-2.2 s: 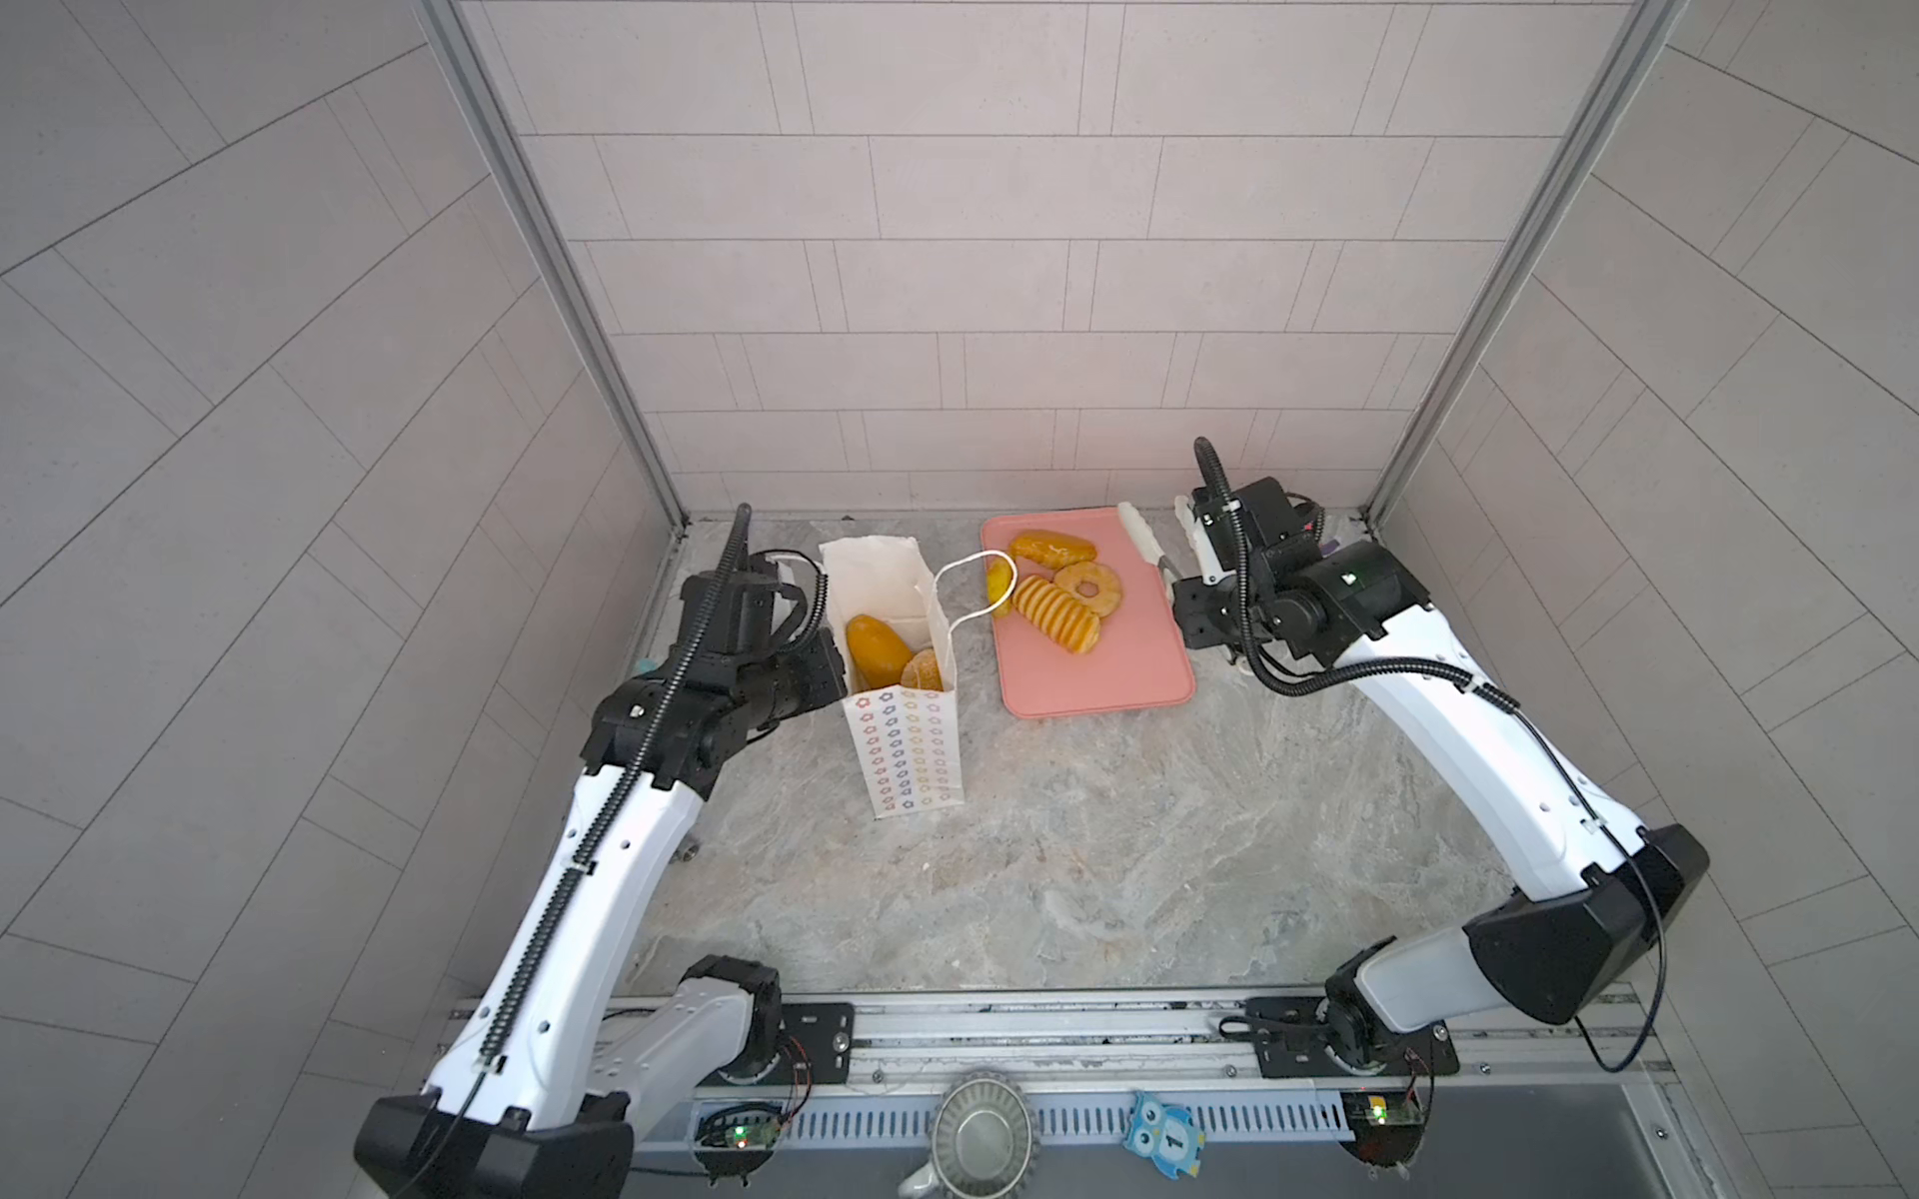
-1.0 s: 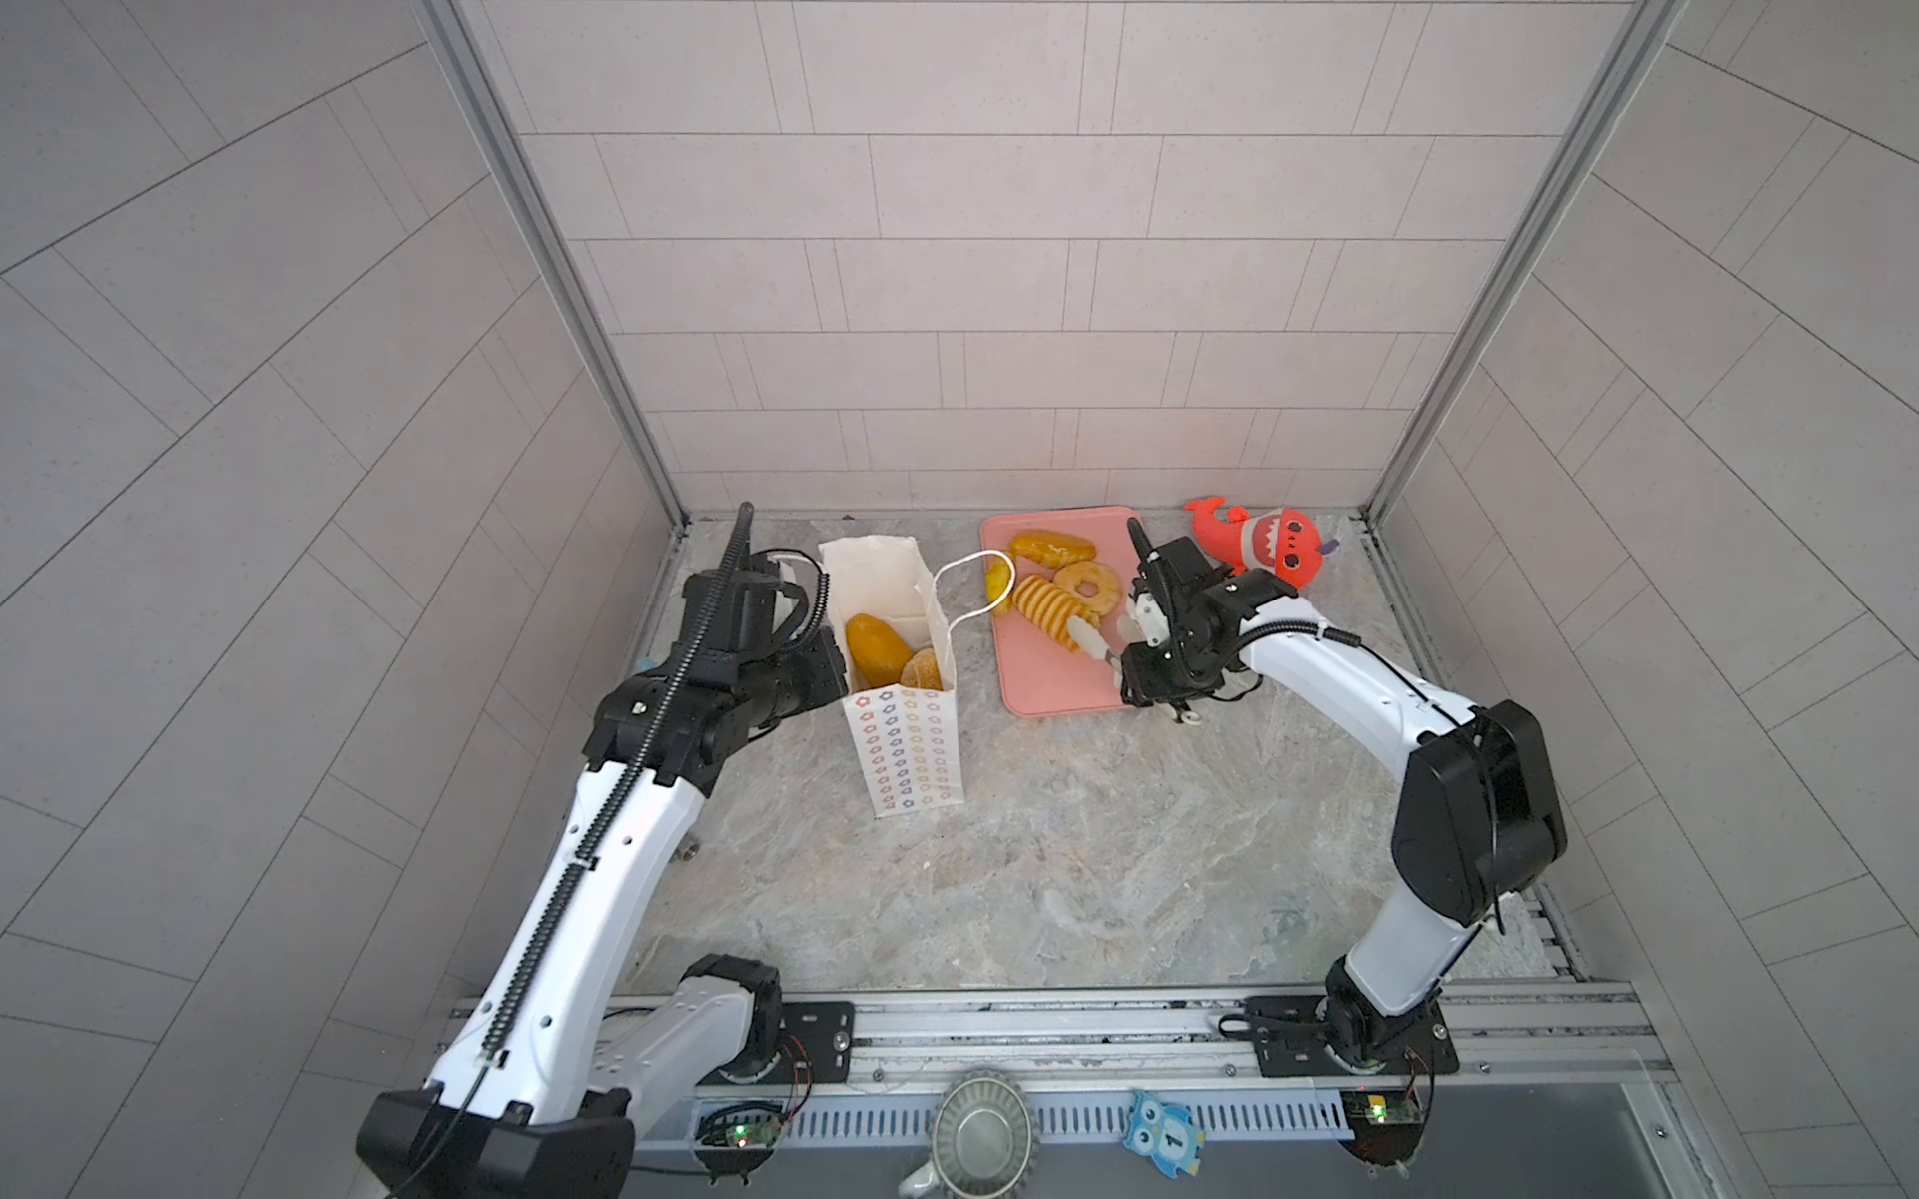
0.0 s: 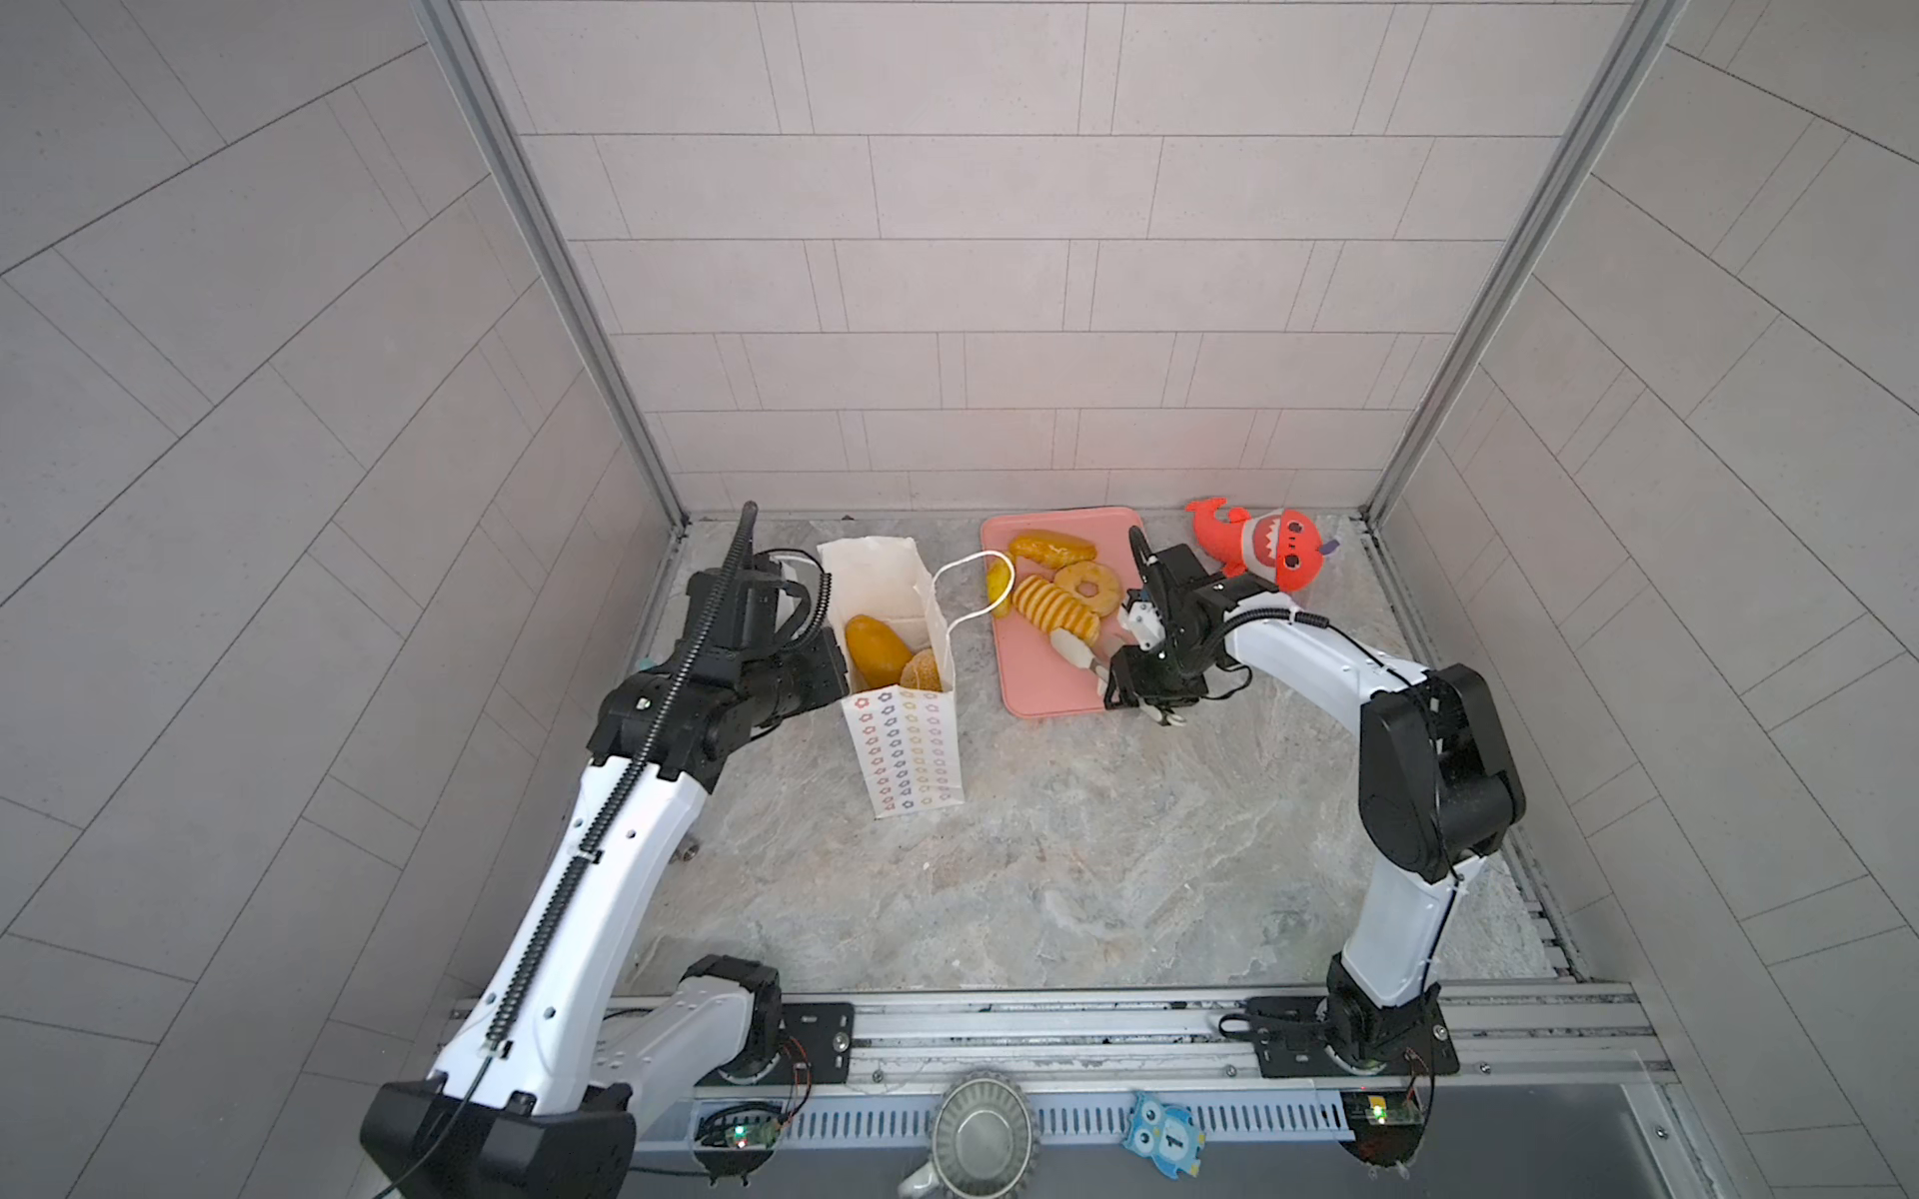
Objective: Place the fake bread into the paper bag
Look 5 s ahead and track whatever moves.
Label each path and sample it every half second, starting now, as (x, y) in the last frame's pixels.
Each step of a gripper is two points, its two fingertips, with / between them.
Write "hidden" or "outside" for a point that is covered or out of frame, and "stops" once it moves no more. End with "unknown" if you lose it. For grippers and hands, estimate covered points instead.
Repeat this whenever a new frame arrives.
striped spiral bread: (1052, 611) (1058, 611) (1064, 611) (1076, 582) (1101, 549) (1126, 503) (1148, 461) (1154, 421) (1117, 421) (1056, 444) (1013, 477)
right gripper: (1052, 632)/(1116, 608) (1054, 629)/(1105, 605) (1064, 626)/(1100, 605) (1083, 599)/(1112, 585) (1107, 570)/(1135, 556) (1131, 527)/(1155, 516) (1151, 488)/(1176, 479) (1158, 454)/(1186, 445) (1124, 454)/(1154, 445) (1068, 477)/(1098, 467) (1028, 508)/(1055, 495)

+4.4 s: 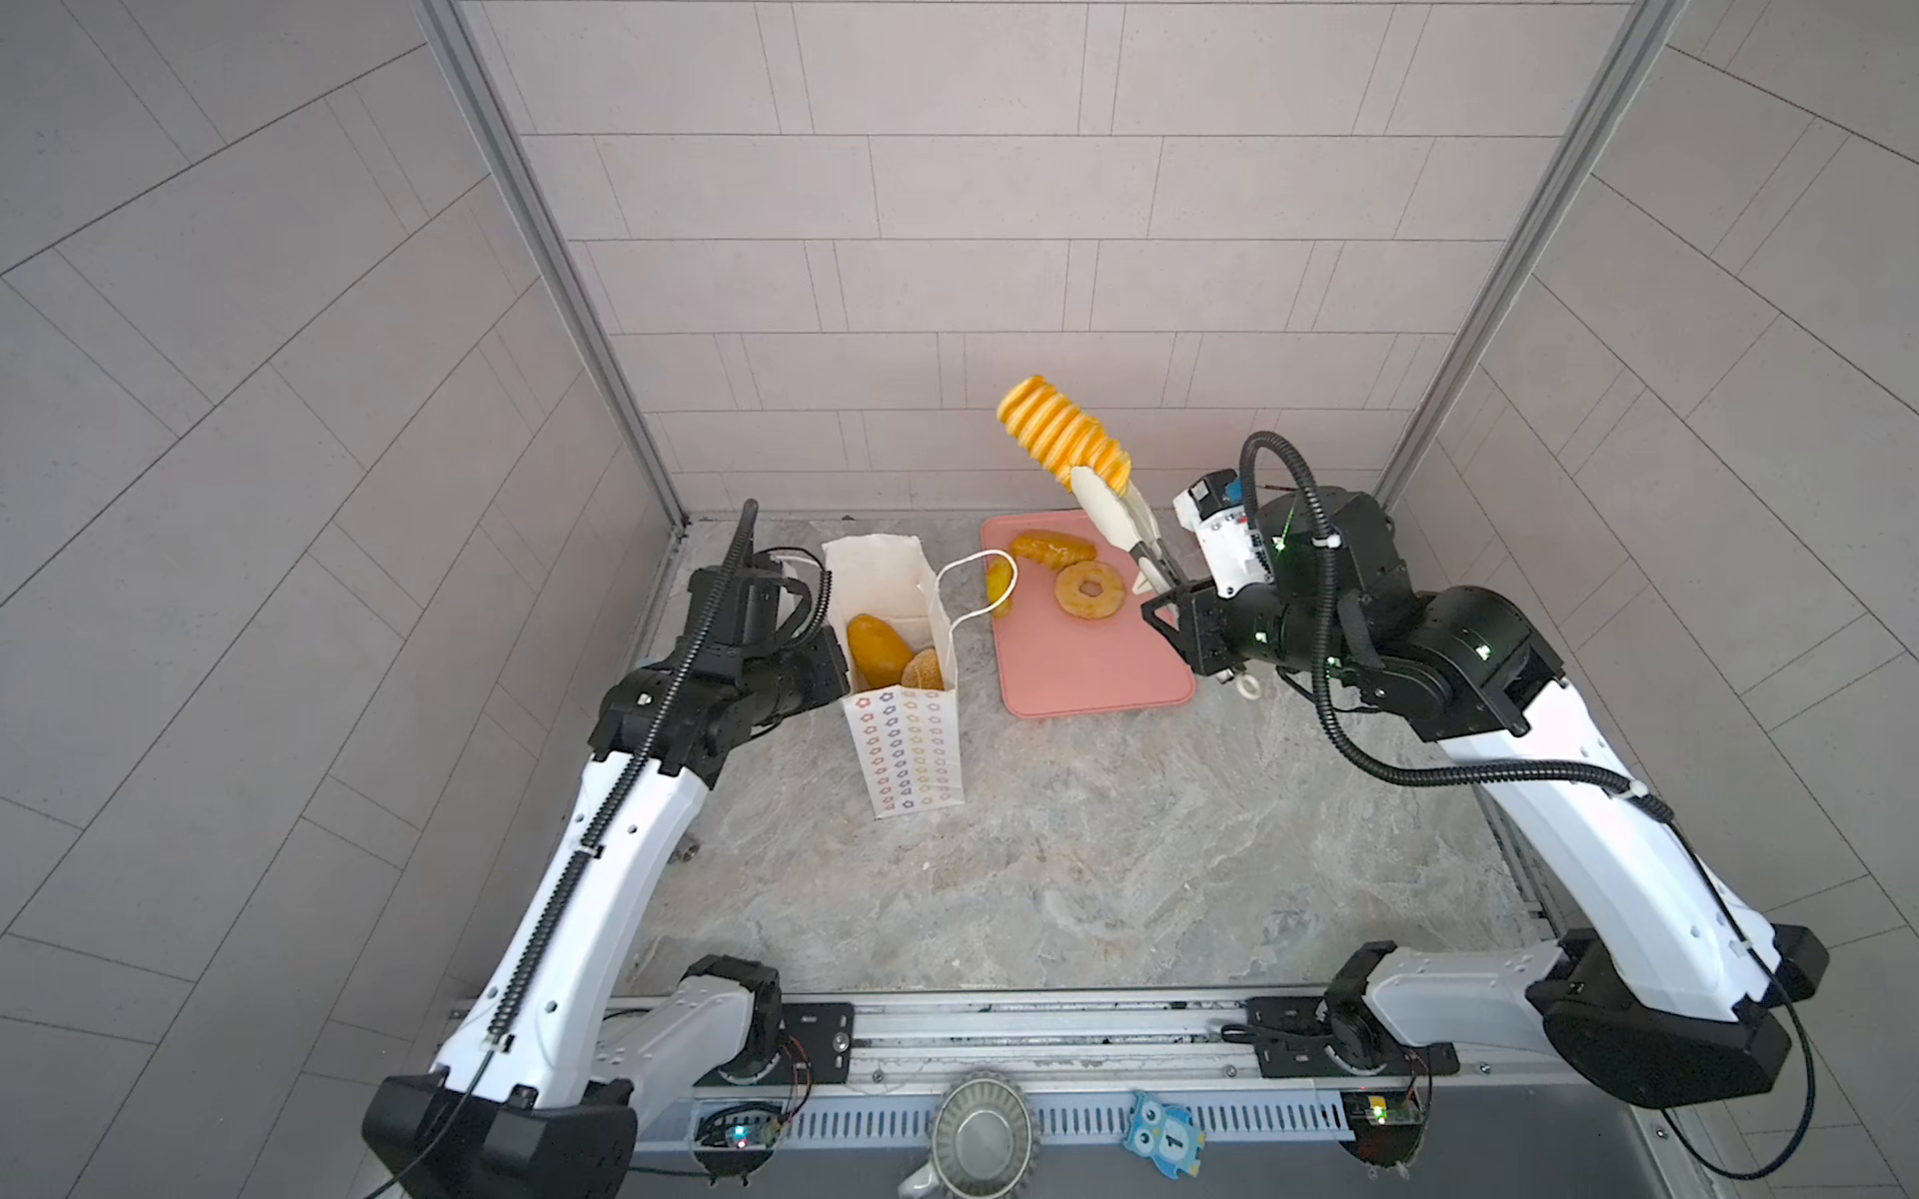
striped spiral bread: (1064, 438) (1021, 471) (978, 504) (936, 537) (922, 553) (910, 582) (877, 653) stops
right gripper: (1076, 471)/(1106, 462) (1036, 502)/(1064, 490) (996, 533)/(1021, 518) (956, 564)/(978, 546) (943, 580)/(966, 559) (934, 591)/(966, 561) (929, 587)/(977, 545) (924, 567)/(972, 525) (957, 496)/(1019, 454) (1090, 441)/(1159, 421) (1107, 468)/(1169, 457)

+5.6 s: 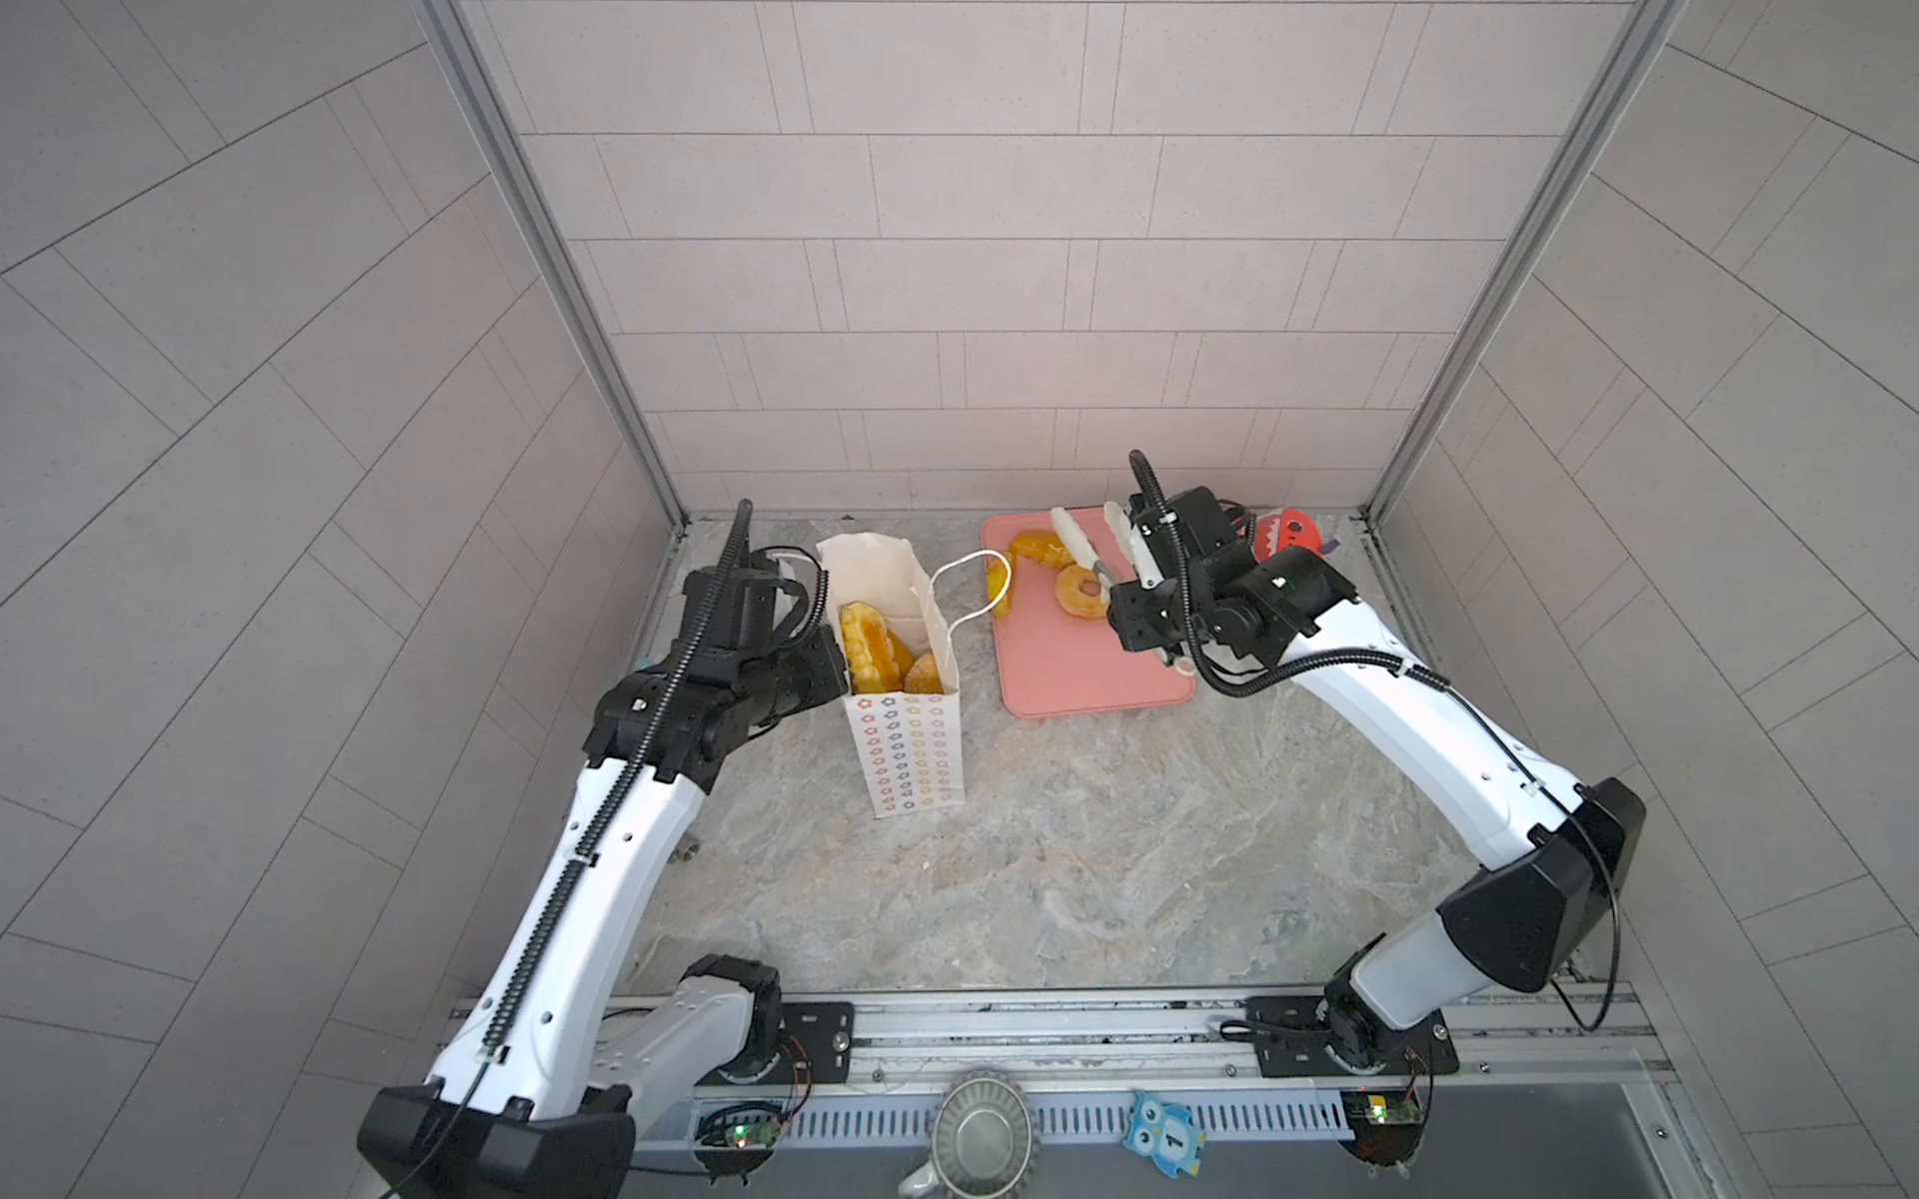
yellow twisted bread: (1002, 588) (1002, 588) (1002, 588) (1002, 588) (1002, 587) (1002, 585) (1005, 585) (1011, 585) (1020, 575) (1030, 556) (1036, 513)
right gripper: (1055, 510)/(1109, 504) (1030, 528)/(1081, 519) (1004, 546)/(1052, 534) (993, 557)/(1039, 543) (986, 569)/(1028, 554) (985, 580)/(1022, 565) (991, 585)/(1020, 574) (1002, 588)/(1026, 579) (1011, 580)/(1035, 571) (1023, 559)/(1047, 550) (1030, 516)/(1054, 510)

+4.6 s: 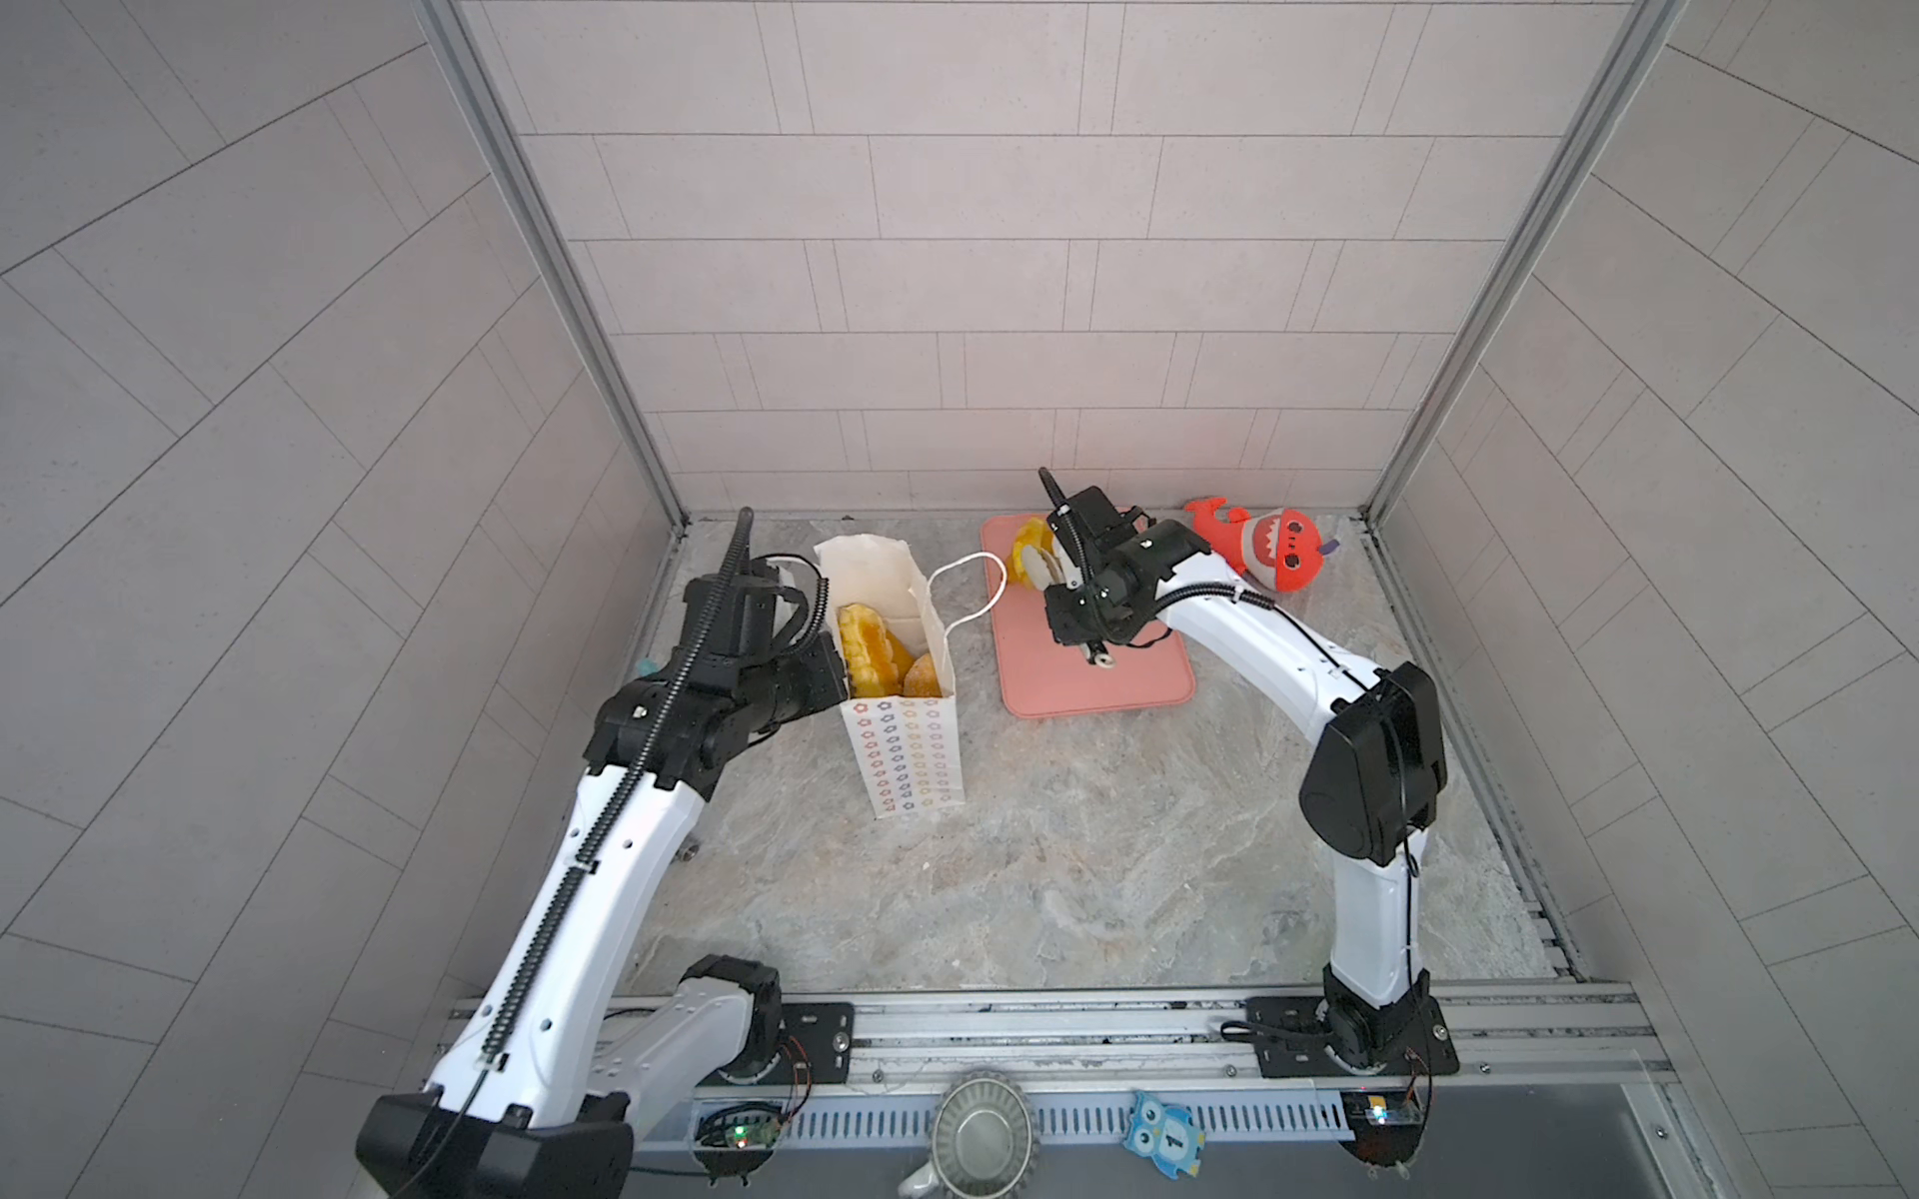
yellow twisted bread: (1031, 552) (1037, 504) (1053, 466) (1069, 454) (1081, 442) (1061, 441) (1020, 454) (943, 488) (912, 514) (904, 535) (893, 559)
right gripper: (1026, 555)/(1050, 546) (1031, 507)/(1055, 501) (1047, 469)/(1071, 464) (1063, 457)/(1087, 453) (1075, 446)/(1100, 443) (1057, 449)/(1084, 446) (1017, 464)/(1045, 460) (941, 504)/(970, 495) (911, 535)/(940, 521) (903, 554)/(931, 541) (893, 579)/(918, 565)

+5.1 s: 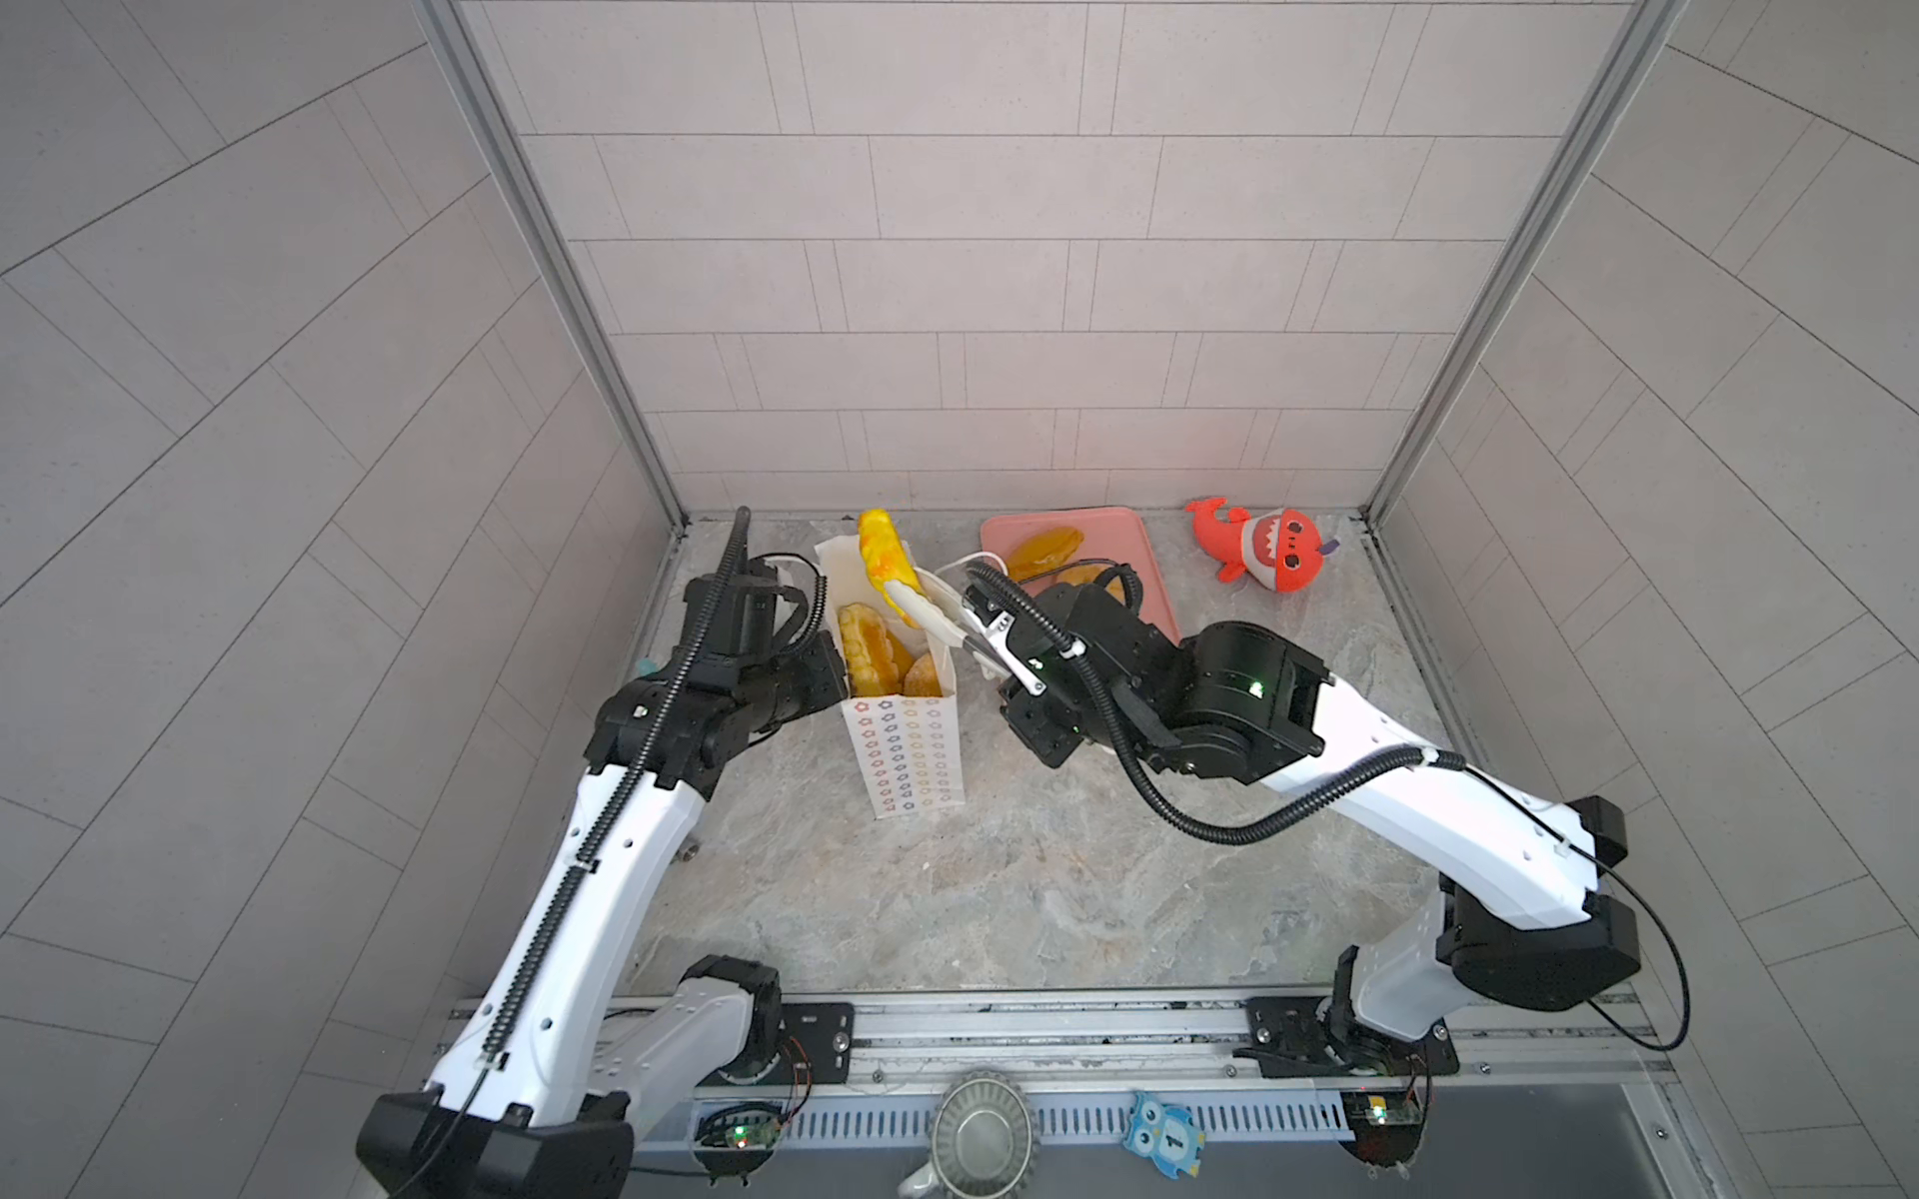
yellow twisted bread: (891, 564) (884, 596) (890, 629) (903, 664) stops
right gripper: (891, 585)/(915, 570) (876, 614)/(906, 593) (868, 623)/(904, 597) (864, 618)/(908, 589) (871, 564)/(917, 531) (896, 492)/(945, 459) (980, 423)/(1033, 404) (1049, 427)/(1097, 421) (1085, 447)/(1130, 454) (1082, 466)/(1126, 475) (1080, 485)/(1122, 496)

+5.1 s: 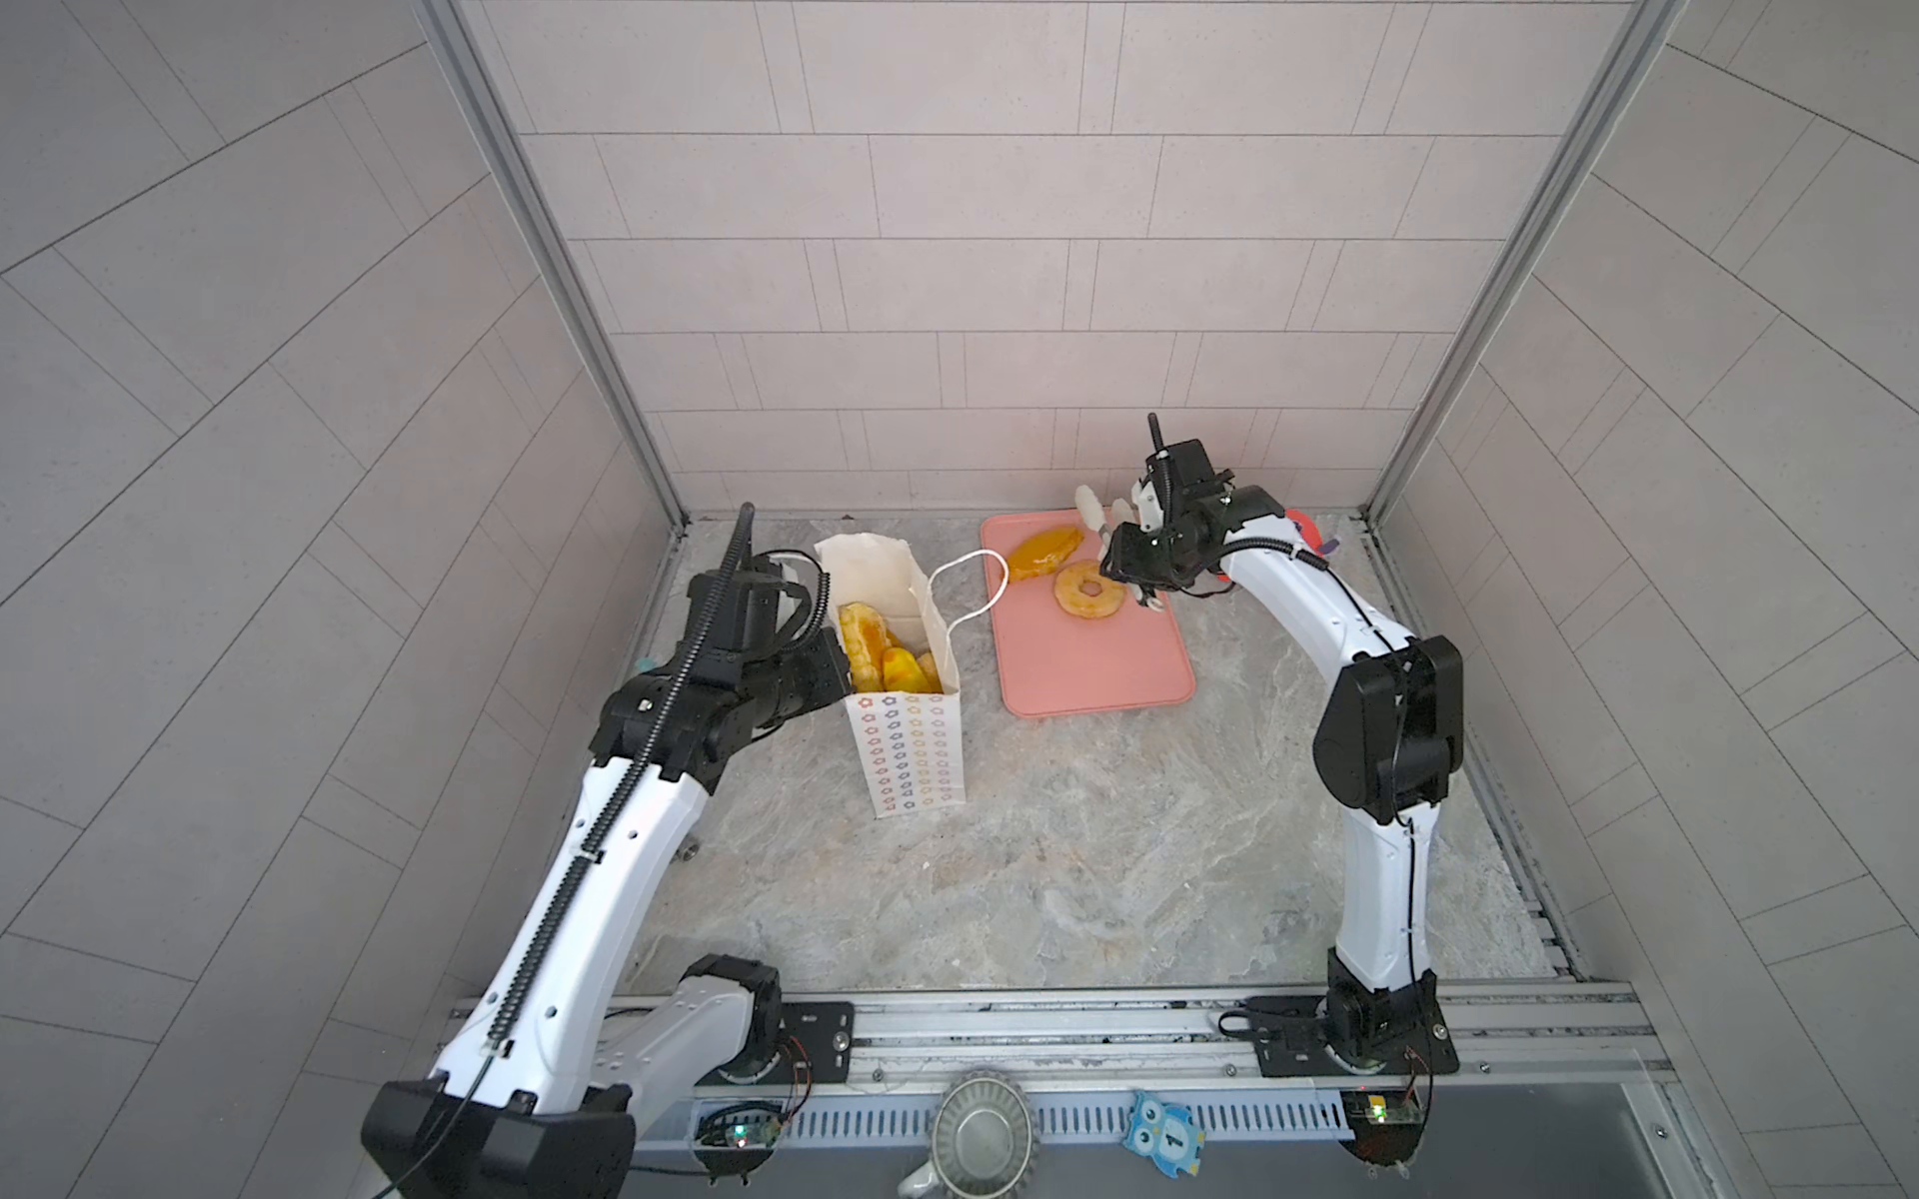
golden oval bread: (1043, 552) (1042, 552) (1041, 552) (1040, 552) (1037, 555) (1037, 555) (1037, 557) (1042, 534) (1058, 513) (1073, 486) (1085, 465)
right gripper: (1079, 489)/(1121, 501) (1073, 498)/(1111, 518) (1067, 508)/(1100, 535) (1061, 516)/(1090, 549) (1059, 516)/(1083, 552) (1061, 525)/(1079, 552) (1064, 530)/(1077, 549) (1069, 504)/(1081, 525) (1087, 481)/(1097, 502) (1104, 450)/(1115, 471) (1118, 426)/(1127, 450)

